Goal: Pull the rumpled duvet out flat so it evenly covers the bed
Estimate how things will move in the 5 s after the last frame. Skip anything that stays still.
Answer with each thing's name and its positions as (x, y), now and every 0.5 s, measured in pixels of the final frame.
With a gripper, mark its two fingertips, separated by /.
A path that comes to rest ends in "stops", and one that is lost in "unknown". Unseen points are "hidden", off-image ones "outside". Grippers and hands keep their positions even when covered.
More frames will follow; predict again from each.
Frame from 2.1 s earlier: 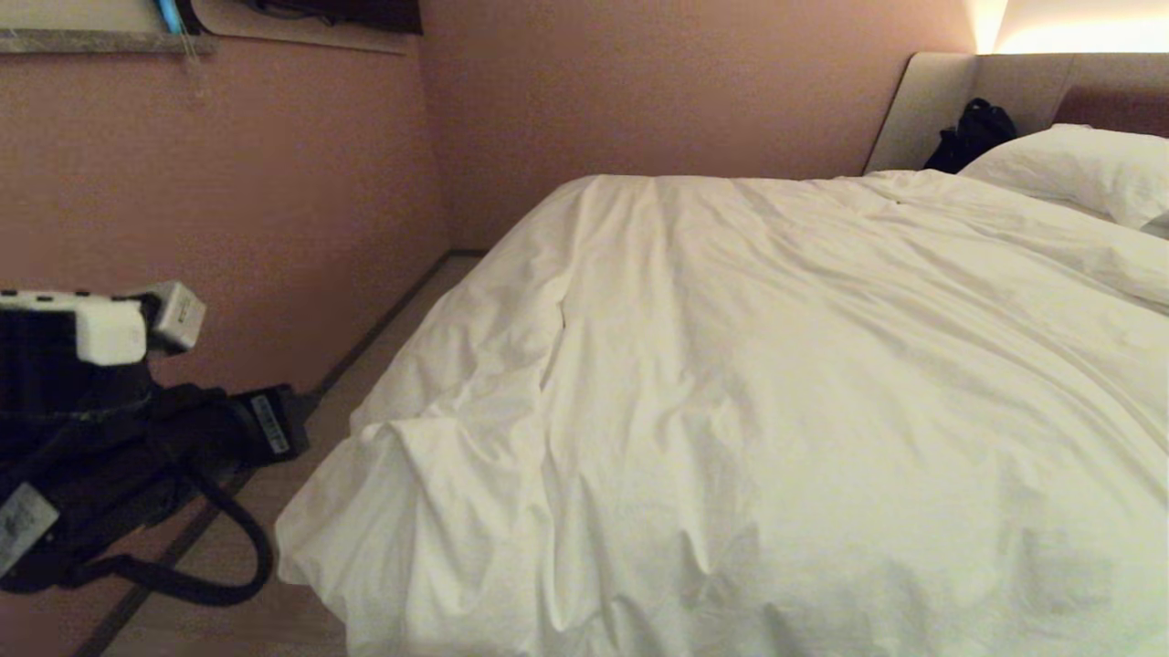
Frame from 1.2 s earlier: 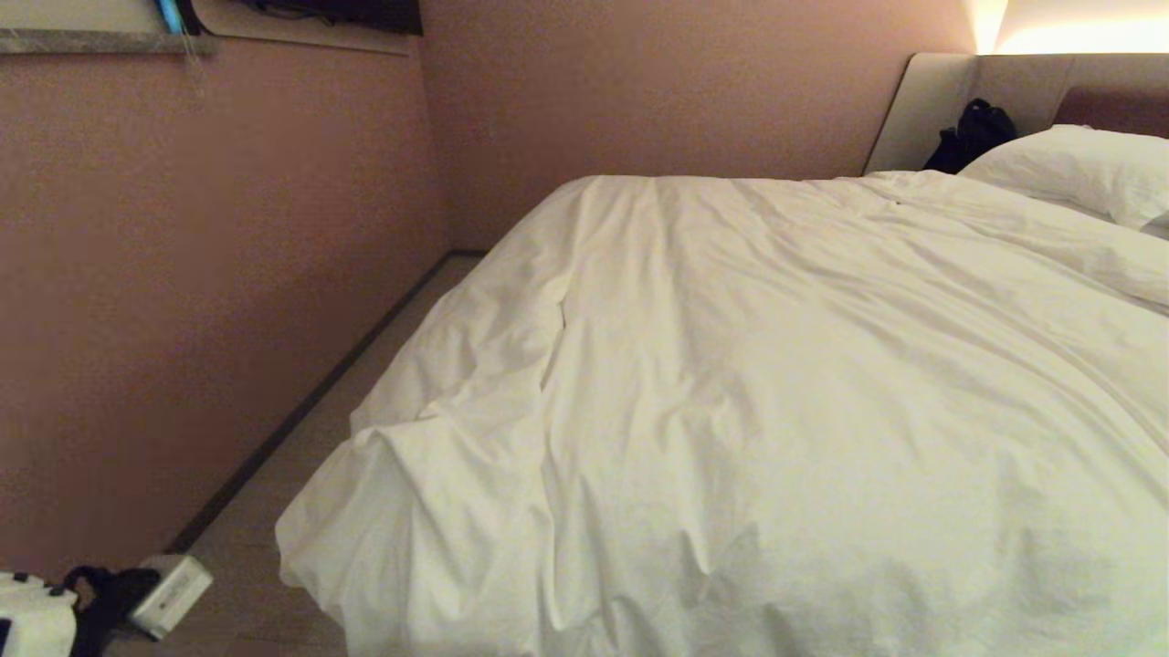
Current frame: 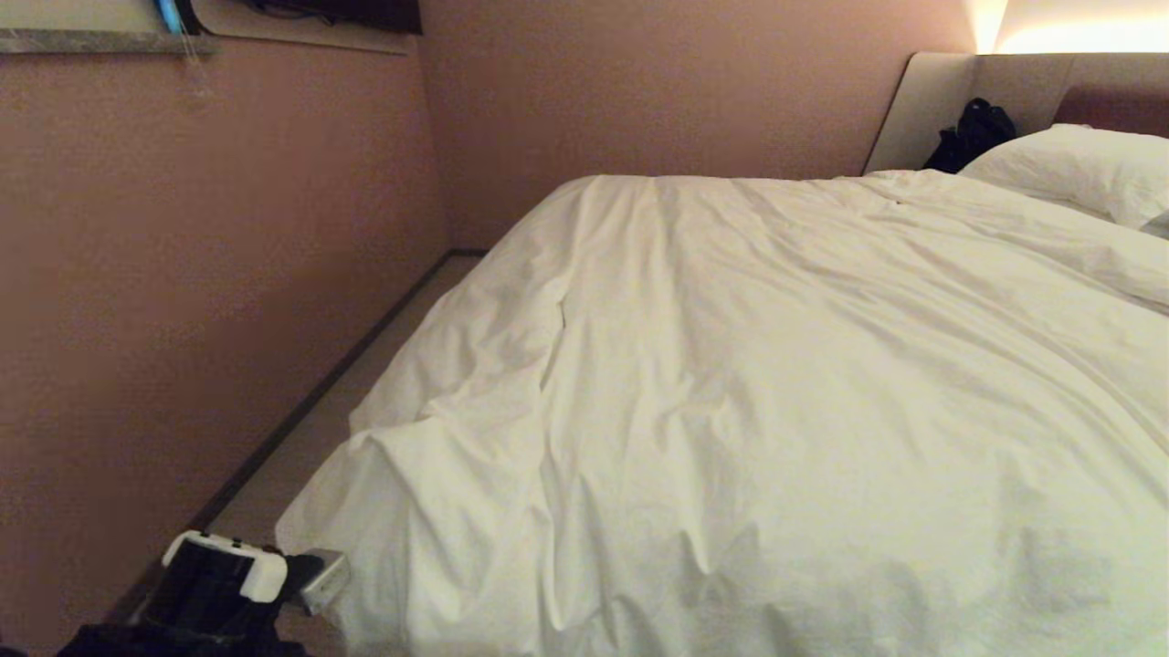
robot's left gripper: outside outside outside (355, 644)/outside (371, 619)/(448, 636) (398, 600)/(474, 619) (416, 590)/(492, 603) (433, 597)/(469, 603) (428, 595)/(431, 595) (331, 511)/(334, 511) (260, 478)/(263, 478)

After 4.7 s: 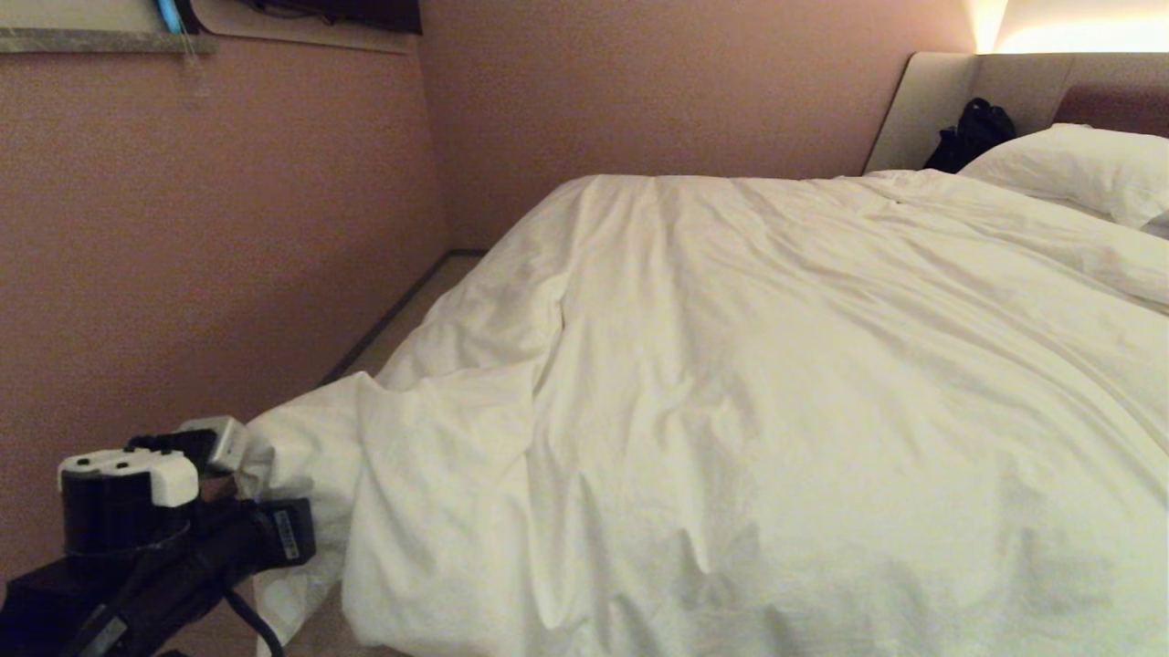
white duvet: (763, 425) (740, 425) (696, 419) (669, 400) (641, 377) (651, 401) (686, 422) (701, 434) (712, 442) (765, 431) (763, 431)
robot's left gripper: (301, 495)/(305, 495) (186, 461)/(190, 460) (29, 414)/(34, 412) outside outside outside outside (11, 537)/(15, 535) (22, 569)/(34, 563) outside/(63, 546) outside/(31, 486)

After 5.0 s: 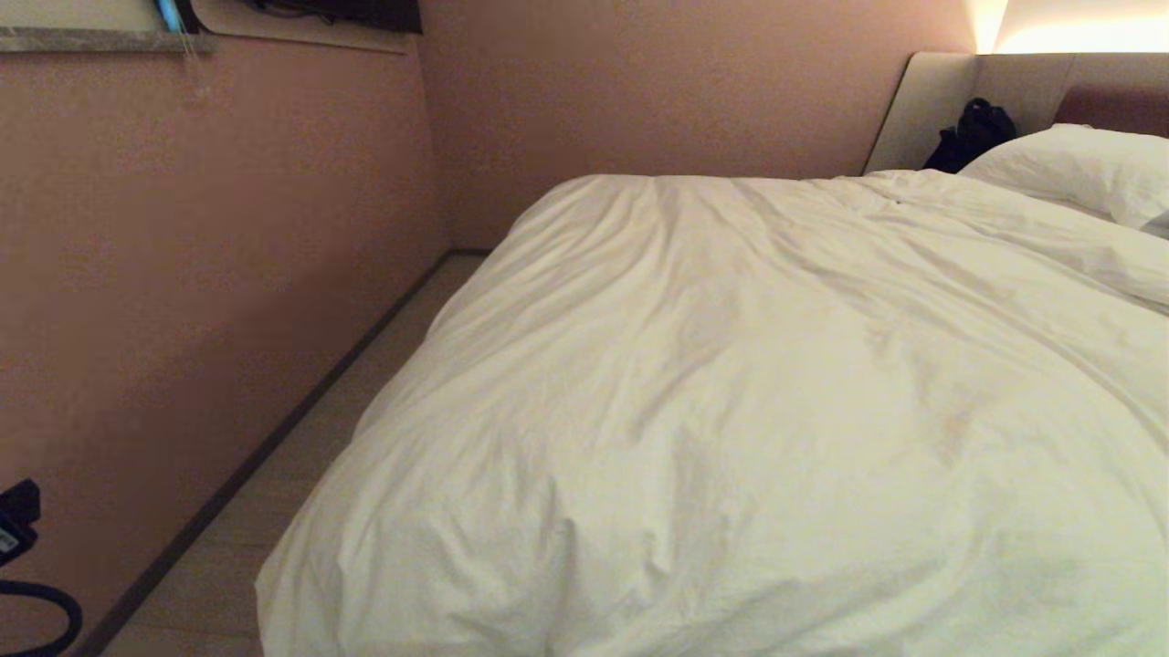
robot's left gripper: outside/(31, 486) outside outside outside outside outside outside outside stops

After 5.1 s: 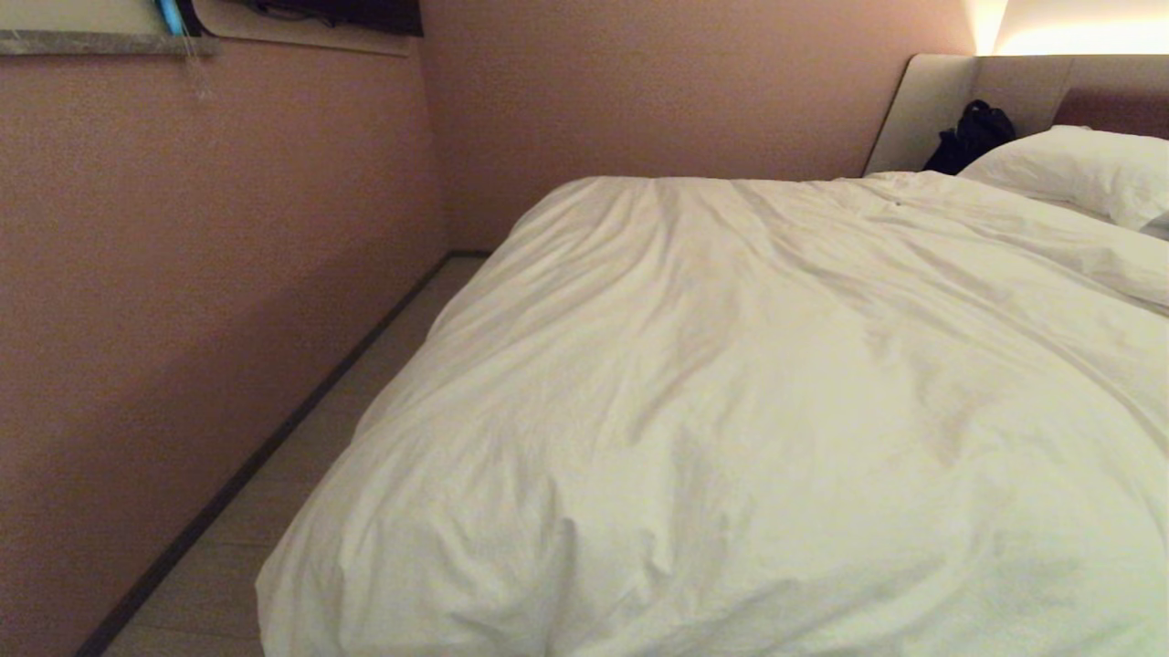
white duvet: (763, 431) (767, 431) (785, 431) (810, 430) (824, 429) (824, 429) (824, 429) (824, 427) (827, 417) (833, 389) (835, 379)

